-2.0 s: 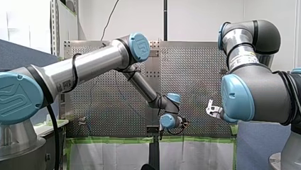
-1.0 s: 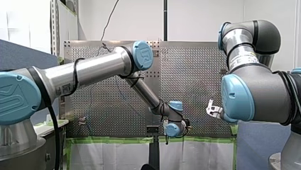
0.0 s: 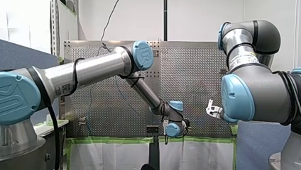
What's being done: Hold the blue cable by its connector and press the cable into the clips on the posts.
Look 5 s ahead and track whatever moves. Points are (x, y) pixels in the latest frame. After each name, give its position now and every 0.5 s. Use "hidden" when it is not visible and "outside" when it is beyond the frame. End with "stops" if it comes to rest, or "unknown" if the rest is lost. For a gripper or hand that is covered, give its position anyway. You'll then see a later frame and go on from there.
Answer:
robot's left gripper: (187, 123) (187, 123) (186, 124) (186, 124) (186, 124) (186, 126) (191, 117) (186, 107) (177, 103) (175, 98) (170, 93)

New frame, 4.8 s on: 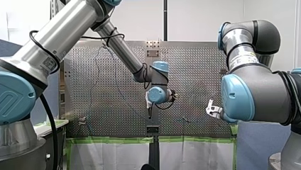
robot's left gripper: (173, 96) (167, 87) (159, 79) (152, 74) (146, 92) (138, 107) (134, 111) stops
robot's right gripper: (215, 112) (215, 112) (215, 112) (215, 110) (214, 105) (213, 99) stops

